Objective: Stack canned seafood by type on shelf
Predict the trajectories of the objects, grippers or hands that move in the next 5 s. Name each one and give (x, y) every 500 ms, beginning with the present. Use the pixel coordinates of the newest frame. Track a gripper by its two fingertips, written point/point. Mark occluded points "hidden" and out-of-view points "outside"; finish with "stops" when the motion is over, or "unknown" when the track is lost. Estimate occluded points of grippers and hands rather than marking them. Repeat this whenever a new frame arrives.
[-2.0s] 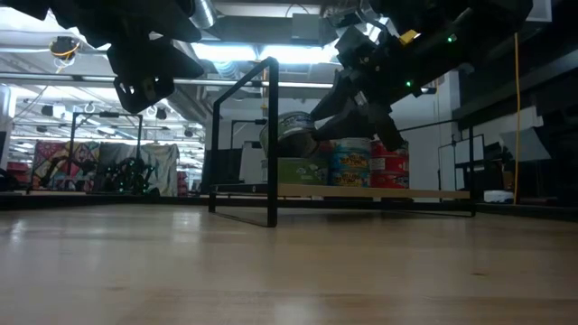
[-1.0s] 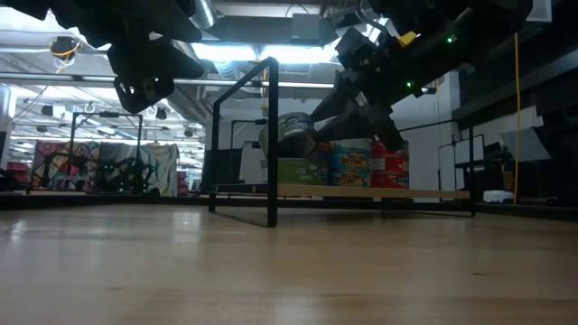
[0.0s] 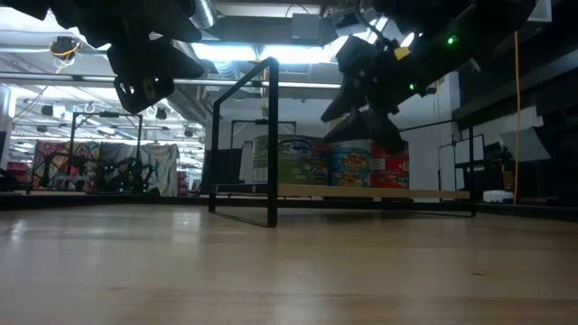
robot's left gripper: (201, 69)/(197, 38) outside outside outside outside outside outside outside outside outside outside
robot's right gripper: (325, 139)/(322, 120) (343, 100)/(334, 75) (411, 38)/(397, 13) outside/(561, 68) outside outside outside outside outside outside outside

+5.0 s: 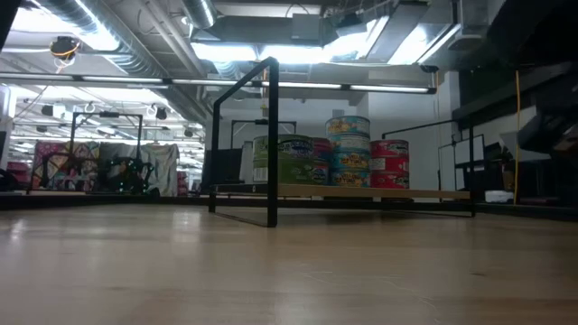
blue and pink salmon can: hidden (571, 232) (473, 223) (471, 223) (471, 223) (471, 223) (466, 222) (446, 217) (426, 212) (421, 208) (430, 207)
robot's left gripper: outside outside (287, 13)/outside (117, 37)/(104, 13) (31, 76)/(11, 59) (238, 61)/(245, 17) (268, 177)/(311, 97) (300, 202)/(349, 127) (317, 191)/(361, 119) (343, 213)/(384, 137) (342, 215)/(384, 138)
robot's right gripper: outside (572, 208)/(571, 209) (434, 193)/(434, 193) (434, 193)/(434, 193) (436, 192)/(436, 192) (432, 191)/(432, 191) (432, 191)/(432, 191) (417, 182)/(417, 182) (399, 166)/(399, 166) (389, 155)/(389, 155) (382, 146)/(382, 146)

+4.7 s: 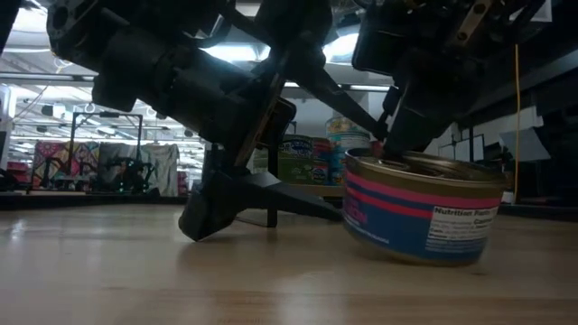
blue and pink salmon can: (424, 208) (435, 206) (438, 204) (424, 198) (422, 207) (430, 224) (430, 224) (430, 224) (430, 224) (461, 228) (517, 233)
robot's right gripper: (384, 152)/(384, 152) (386, 146)/(386, 146) (398, 142)/(398, 142) (378, 123)/(378, 123) (369, 125)/(368, 125) (381, 132)/(381, 132) (409, 142)/(409, 142) (412, 147)/(392, 167) (430, 182)/(412, 194) (462, 201)/(446, 212) (475, 205)/(473, 207)

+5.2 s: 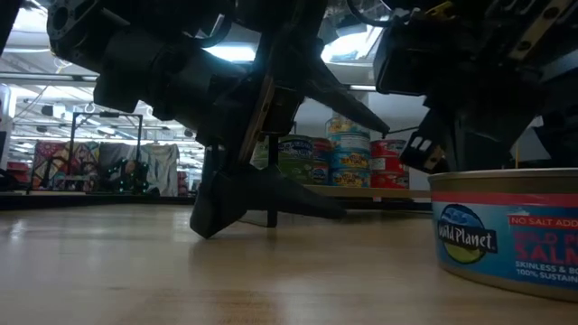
blue and pink salmon can: (527, 234) (498, 230) (469, 221) (440, 210) (417, 202) (404, 196) (391, 190) (425, 69) hidden hidden hidden
robot's left gripper: (345, 209)/(384, 130) (351, 195)/(390, 105) (335, 209)/(382, 110) (327, 221)/(376, 125) (326, 222)/(376, 128) (330, 220)/(376, 130) (337, 206)/(367, 146) (351, 165)/(378, 85) outside outside outside
robot's right gripper: (471, 204)/(470, 205) (430, 184)/(430, 185) (404, 173)/(404, 173) (383, 145)/(383, 145) (367, 124)/(367, 124) (353, 127)/(352, 127) (353, 123)/(351, 126) (369, 55)/(348, 84) outside outside outside

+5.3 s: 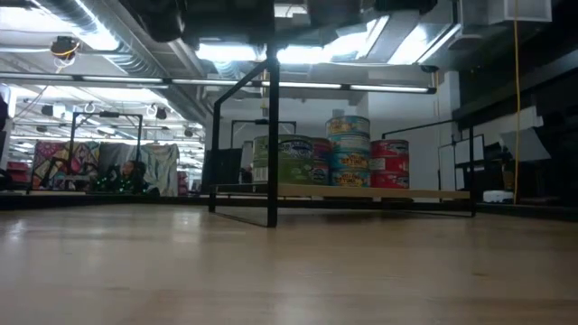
blue and pink salmon can: hidden (294, 109) (294, 111) (296, 118) (298, 123) (299, 124) (300, 125) (303, 124) (306, 124) stops
robot's left gripper: (324, 15)/outside (292, 94)/(297, 73) (280, 120)/(289, 100) (281, 133)/(292, 113) (282, 135)/(293, 115) (283, 136)/(295, 115) (280, 139)/(293, 119) (288, 134)/(300, 113) (288, 135)/(300, 113) (288, 134)/(300, 113) (291, 128)/(303, 107)
robot's right gripper: outside/(374, 6) (364, 40)/(366, 43) (332, 59)/(335, 62) (308, 91)/(312, 91) stops

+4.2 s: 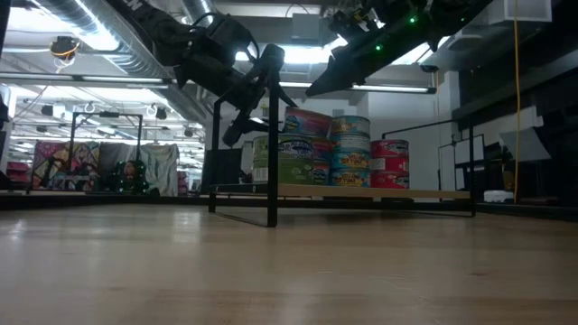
robot's left gripper: (288, 134)/(300, 113) (288, 134)/(300, 113) (293, 126)/(304, 104) (291, 130)/(305, 101) (284, 137)/(302, 106) (288, 125)/(299, 91) (293, 74)/(288, 36) (257, 14)/outside outside (166, 8)/outside (145, 39)/(116, 2)
robot's right gripper: (308, 93)/(312, 92) (308, 93)/(312, 92) (308, 93)/(312, 92) (308, 93)/(312, 92) (308, 93)/(312, 92) (308, 93)/(312, 92) (308, 93)/(312, 92) (308, 93)/(312, 92) (308, 93)/(312, 92) (328, 61)/(332, 63) (394, 37)/(394, 43)

